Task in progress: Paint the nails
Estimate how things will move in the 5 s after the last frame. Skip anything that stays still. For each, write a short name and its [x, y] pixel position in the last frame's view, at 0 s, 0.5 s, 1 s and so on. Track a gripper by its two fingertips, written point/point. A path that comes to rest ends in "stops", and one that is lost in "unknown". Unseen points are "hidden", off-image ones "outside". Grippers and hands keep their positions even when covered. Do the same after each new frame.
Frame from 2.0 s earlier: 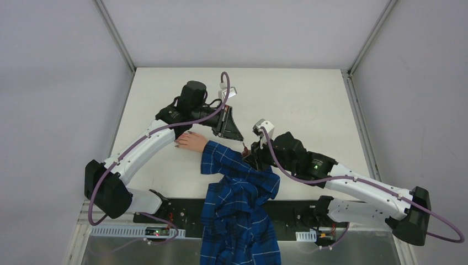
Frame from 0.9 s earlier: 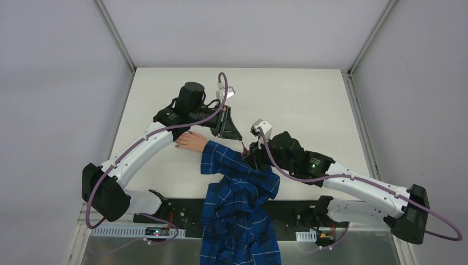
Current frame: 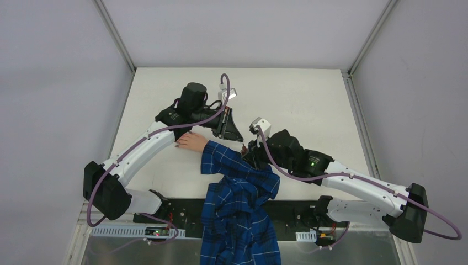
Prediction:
red nail polish bottle: [245, 152] [246, 151] [246, 149] [246, 151] [246, 153] [250, 149] [242, 151] [236, 148] [237, 148] stops
robot's left gripper: [244, 138]/[244, 138] [245, 138]/[245, 138] [246, 139]/[247, 140] [246, 141]/[247, 142] [245, 147]/[244, 149] [241, 143]/[242, 158] [223, 125]/[235, 134] [228, 129]/[240, 135] [233, 131]/[241, 135] [241, 135]/[242, 136] [242, 138]/[244, 139]
robot's right gripper: [242, 157]/[245, 154] [244, 155]/[247, 152] [243, 153]/[246, 150] [242, 155]/[243, 152] [241, 161]/[241, 159] [245, 153]/[246, 150] [237, 154]/[240, 152] [230, 149]/[233, 147] [231, 148]/[234, 145] [232, 148]/[236, 146] [233, 151]/[236, 149]

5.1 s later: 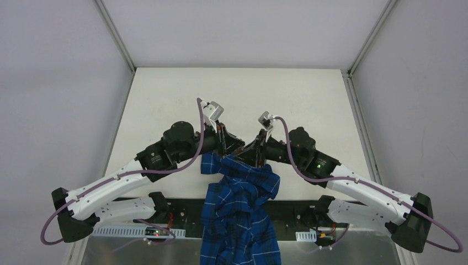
red nail polish bottle: [239, 152] [242, 152] [243, 152] [241, 153] [239, 153] [237, 152] [237, 152] [237, 154] [237, 158] [239, 167] [242, 163]
white nail polish brush cap: [241, 144] [241, 143] [242, 143] [240, 144] [238, 145] [238, 145] [238, 144] [238, 145] [238, 150] [238, 156] [240, 153]
robot's left gripper: [244, 142]/[245, 143] [245, 155]/[245, 157] [232, 150]/[238, 169] [228, 141]/[241, 152] [228, 138]/[240, 143] [233, 140]/[241, 143] [234, 138]/[241, 141] [240, 141]/[241, 141] [241, 148]/[242, 149] [243, 161]/[243, 162] [242, 154]/[244, 172]
robot's right gripper: [234, 155]/[236, 152] [236, 168]/[236, 165] [241, 154]/[242, 152] [240, 155]/[242, 153] [233, 156]/[236, 154] [232, 155]/[235, 153] [232, 155]/[235, 153] [233, 154]/[236, 152] [233, 162]/[235, 159] [235, 174]/[234, 171] [235, 167]/[235, 164]

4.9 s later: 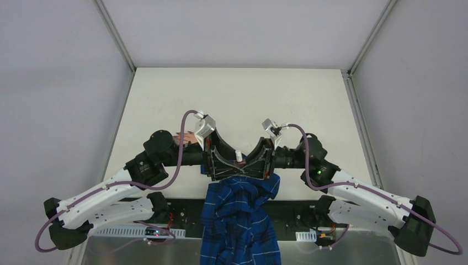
red nail polish bottle: [241, 165] [246, 155] [240, 156] [234, 156] [233, 154] [234, 155] [237, 157] [241, 151] [243, 155] stops
white nail polish brush cap: [238, 155] [245, 146] [240, 148] [235, 148] [234, 147] [235, 145] [234, 147] [238, 141] [240, 147] [241, 152] [243, 150]
robot's left gripper: [243, 157]/[244, 170] [229, 144]/[240, 160] [223, 137]/[239, 146] [229, 141]/[239, 145] [235, 144]/[236, 144] [239, 144]/[240, 145] [239, 152]/[239, 154] [236, 148]/[241, 168] [234, 134]/[246, 144] [235, 135]/[248, 140] [239, 140]/[248, 143]
robot's right gripper: [235, 171]/[234, 167] [240, 161]/[241, 158] [232, 162]/[235, 160] [227, 158]/[230, 155] [227, 157]/[230, 155] [230, 157]/[231, 154] [231, 164]/[230, 161] [240, 150]/[241, 148] [248, 153]/[250, 151] [237, 162]/[240, 160] [237, 159]/[240, 157]

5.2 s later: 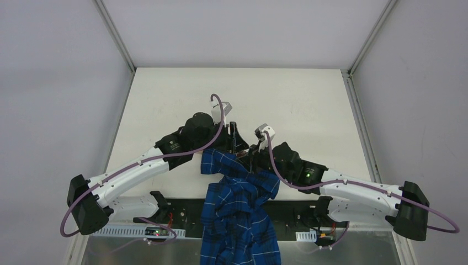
robot's left gripper: [241, 143]/[249, 145] [246, 145]/[247, 146] [249, 145]/[250, 146] [247, 156]/[247, 157] [245, 152]/[247, 166] [231, 141]/[244, 149] [235, 141]/[244, 144] [239, 142]/[245, 143] [243, 143]/[244, 143] [247, 139]/[247, 139] [246, 149]/[246, 150]

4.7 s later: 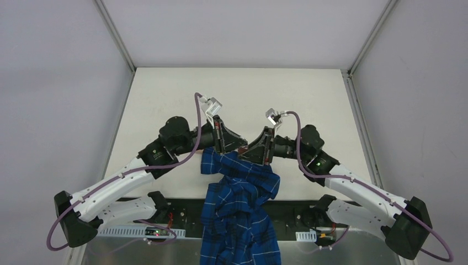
robot's left gripper: [247, 143]/[248, 143] [246, 150]/[246, 151] [243, 146]/[248, 163] [235, 139]/[246, 150] [236, 136]/[245, 140] [237, 139]/[242, 140] [241, 141]/[242, 141] [243, 142]/[244, 143] [243, 149]/[244, 150] [244, 151]/[244, 153] [234, 134]/[242, 147]
robot's right gripper: [238, 154]/[238, 152] [238, 162]/[236, 159] [241, 153]/[242, 151] [247, 152]/[248, 149] [235, 157]/[238, 155] [234, 154]/[237, 152] [234, 153]/[237, 151] [237, 154]/[239, 152] [237, 161]/[237, 158] [238, 163]/[237, 160] [242, 156]/[243, 153]

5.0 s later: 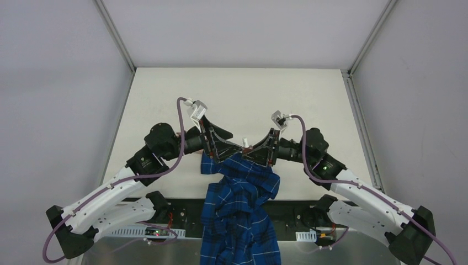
robot's left gripper: [233, 133]/[242, 146] [233, 136]/[245, 139] [236, 138]/[246, 139] [239, 134]/[247, 135] [245, 137]/[247, 138] [246, 137]/[247, 137] [248, 143]/[248, 145] [249, 149]/[250, 151] [250, 145]/[252, 160] [240, 137]/[252, 146] [241, 138]/[251, 142]

